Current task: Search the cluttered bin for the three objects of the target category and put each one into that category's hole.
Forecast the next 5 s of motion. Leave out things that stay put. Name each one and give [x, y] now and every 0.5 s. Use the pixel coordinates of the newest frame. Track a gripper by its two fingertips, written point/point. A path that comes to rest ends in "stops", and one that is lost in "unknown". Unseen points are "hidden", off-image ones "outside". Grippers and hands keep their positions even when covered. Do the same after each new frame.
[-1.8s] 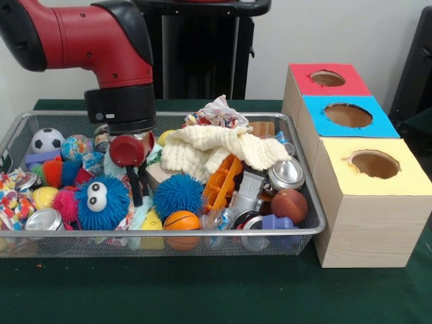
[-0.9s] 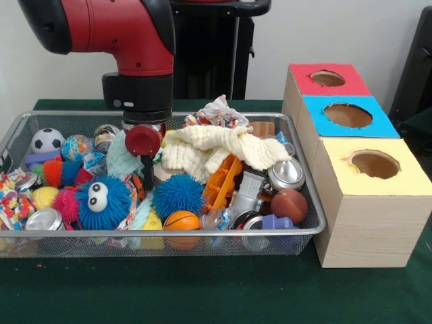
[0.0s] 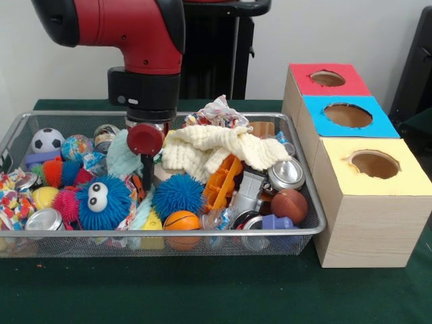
blue googly-eyed puffer ball: [103, 203] [103, 203] [102, 204] [102, 205] [106, 201] [107, 198] [107, 198] [106, 197] [108, 188] [104, 182] [99, 169]
mint green cloth: [133, 169] [131, 176] [126, 178] [125, 180] [127, 181] [128, 181] [128, 181] [128, 179] [128, 170] [128, 165] [131, 155]
orange striped tiger toy: [136, 187] [132, 188] [126, 185] [124, 186] hidden hidden hidden [124, 180] [124, 167] [121, 160] [121, 145]
colorful dotted cloth: [125, 211] [124, 213] [123, 213] [124, 214] [124, 214] [124, 213] [124, 213] [124, 211] [124, 205] [121, 200] [119, 188]
gripper: [152, 186]/[151, 189] [143, 184]/[139, 193] [129, 182]/[123, 192] [129, 190]/[122, 199] [126, 195]/[122, 199] [125, 198]/[124, 199] [124, 198]/[124, 198] [124, 190]/[123, 191] [126, 177]/[125, 177] [123, 170]/[122, 171] [122, 157]/[121, 158]

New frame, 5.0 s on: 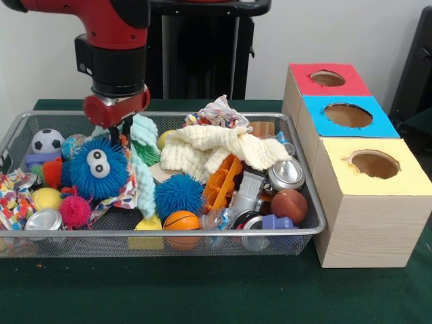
blue googly-eyed puffer ball: [99, 169] [104, 164] [110, 147] [108, 131] [88, 122] [91, 119] [98, 118] [100, 118] [101, 119] [99, 170] [97, 176]
mint green cloth: [131, 155] [138, 150] [147, 135] [149, 121] [132, 116] [131, 116] [136, 113] [138, 112] [139, 112] [131, 124] [129, 128]
orange striped tiger toy: [121, 145] [128, 138] [135, 118] [134, 101] [115, 95] [115, 96] [121, 95] [122, 95] [123, 95] [122, 122] [123, 128]
colorful dotted cloth: [119, 188] [125, 182] [131, 165] [129, 150] [109, 142] [108, 139] [113, 137] [115, 136] [116, 136] [130, 160] [122, 190]
multicolored spiky caterpillar toy: [78, 200] [79, 202] [90, 211] [99, 219] stops
gripper: [122, 157]/[121, 158] [129, 149]/[128, 150] [144, 138]/[143, 139] [137, 113]/[135, 114] [114, 107]/[113, 108] [115, 107]/[113, 108] [123, 106]/[122, 106] [124, 106]/[122, 106] [124, 106]/[123, 106] [135, 104]/[118, 111] [136, 105]/[119, 111]

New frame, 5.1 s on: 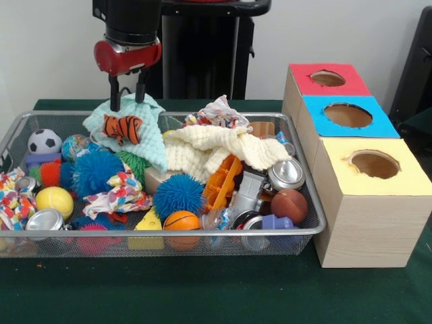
orange striped tiger toy: [123, 128] [123, 128] [121, 135] [124, 135] [129, 136] [128, 138] [125, 142] [127, 143] [127, 142] [129, 140] [129, 133]
gripper: [135, 105]/[119, 111] [125, 115]/[107, 121] [121, 130]/[103, 135] [124, 130]/[107, 135] [130, 137]/[114, 143] [129, 142]/[113, 148] [124, 149]/[124, 149] [126, 151]/[126, 151] [125, 148]/[125, 148] [130, 143]/[130, 143] [131, 132]/[131, 132]

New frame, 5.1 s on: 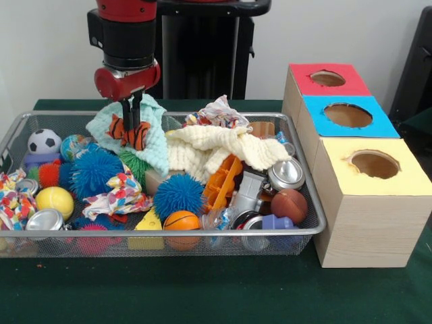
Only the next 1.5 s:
gripper: [132, 130]/[132, 130] [132, 122]/[132, 122] [125, 117]/[125, 117] [125, 115]/[118, 118]

